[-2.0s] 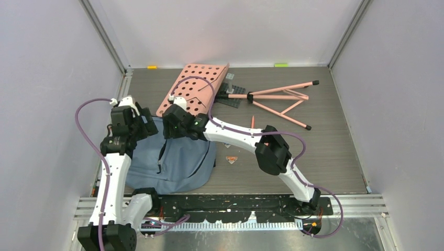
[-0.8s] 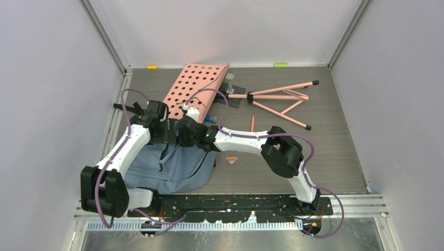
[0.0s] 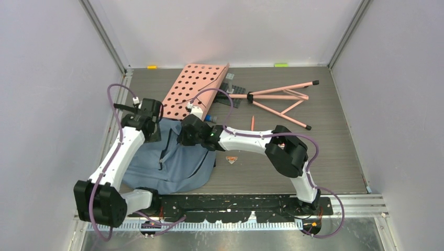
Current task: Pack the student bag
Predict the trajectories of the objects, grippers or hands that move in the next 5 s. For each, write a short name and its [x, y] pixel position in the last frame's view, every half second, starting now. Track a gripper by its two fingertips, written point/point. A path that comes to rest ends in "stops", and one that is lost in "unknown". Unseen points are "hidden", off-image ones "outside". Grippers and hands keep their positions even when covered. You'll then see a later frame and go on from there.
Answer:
left gripper: [160, 141]/[147, 141] [169, 146]/[145, 148] [171, 148]/[147, 151] [166, 147]/[151, 149] [162, 146]/[156, 146] [164, 149]/[159, 149] [161, 151]/[157, 150] [157, 146]/[153, 146] stops
right gripper: [178, 143]/[183, 145] [179, 142]/[183, 145] [180, 141]/[184, 143] [179, 140]/[183, 142] [179, 140]/[183, 142] [180, 140]/[183, 142] [180, 140]/[183, 142] [182, 139]/[186, 141] [200, 133]/[209, 135] [217, 129]/[229, 130] [228, 142]/[235, 140]

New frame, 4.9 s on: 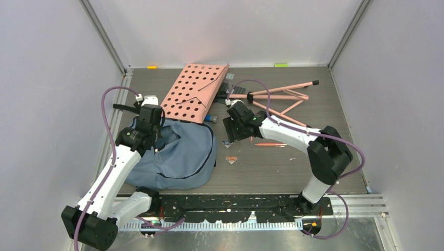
small blue triangular eraser: [228, 144] [228, 144] hidden hidden [251, 144] [251, 144] hidden hidden hidden hidden hidden
right gripper: [228, 141]/[236, 140] [223, 146]/[230, 143] [227, 145]/[233, 143] [232, 144]/[237, 142] [233, 139]/[239, 138] [228, 138]/[236, 138] [242, 149]/[252, 149] [243, 149]/[253, 146] [244, 150]/[252, 146] [246, 148]/[252, 146] [234, 145]/[239, 144]

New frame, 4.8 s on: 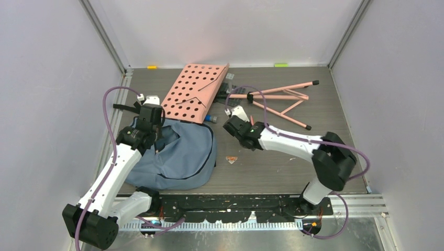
small blue triangular eraser: hidden hidden [173, 136] [168, 136] hidden hidden hidden [163, 142] stops
right gripper: [248, 148]/[253, 147] [203, 136]/[208, 138] [176, 136]/[181, 140] [166, 134]/[172, 138] [163, 138]/[170, 141] [160, 143]/[169, 145] [159, 148]/[171, 148] [198, 152]/[207, 156] [221, 157]/[229, 167] [223, 163]/[233, 173] [221, 163]/[230, 171]

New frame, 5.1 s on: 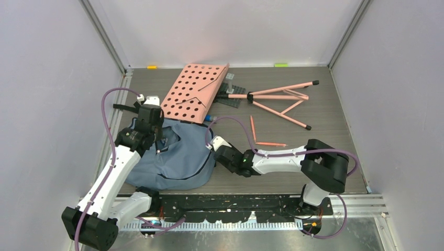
small orange triangular eraser: hidden hidden hidden hidden hidden hidden [173, 138] hidden [160, 144] stops
right gripper: [221, 163]/[230, 171] [221, 163]/[228, 169] [225, 158]/[231, 163] [228, 153]/[234, 158] [211, 147]/[217, 151] [185, 141]/[191, 145] [168, 138]/[174, 142] [162, 140]/[169, 142] [169, 138]/[180, 140] [202, 130]/[212, 131] [226, 127]/[236, 128]

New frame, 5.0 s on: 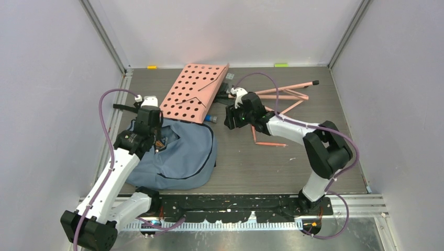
blue-capped glue stick: [210, 119] [210, 119] [210, 119] [210, 119] [213, 120] [222, 117] [206, 123] [176, 134] [167, 136] hidden hidden
right gripper: [227, 128]/[237, 128] [213, 121]/[221, 126] [209, 117]/[215, 123] [211, 117]/[215, 125] [216, 118]/[216, 125] [226, 116]/[225, 123] [210, 122]/[209, 129] [180, 132]/[180, 139] [169, 135]/[172, 140] [163, 141]/[173, 141] [183, 140]/[195, 141]

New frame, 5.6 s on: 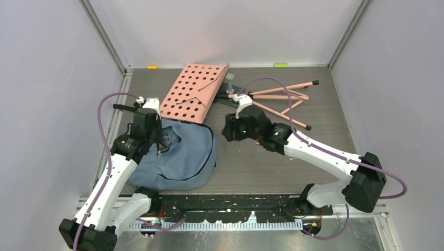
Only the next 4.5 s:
orange pencil: hidden hidden [253, 128] [253, 128] [253, 128] [237, 132] [201, 143] [180, 145] [171, 142] [164, 139]
right gripper: [225, 137]/[235, 140] [248, 137]/[258, 137] [249, 131]/[259, 130] [250, 129]/[256, 128] [250, 129]/[255, 128] [235, 131]/[240, 131] [199, 142]/[204, 141] [177, 145]/[182, 143] [169, 140]/[174, 139] [163, 133]/[168, 134]

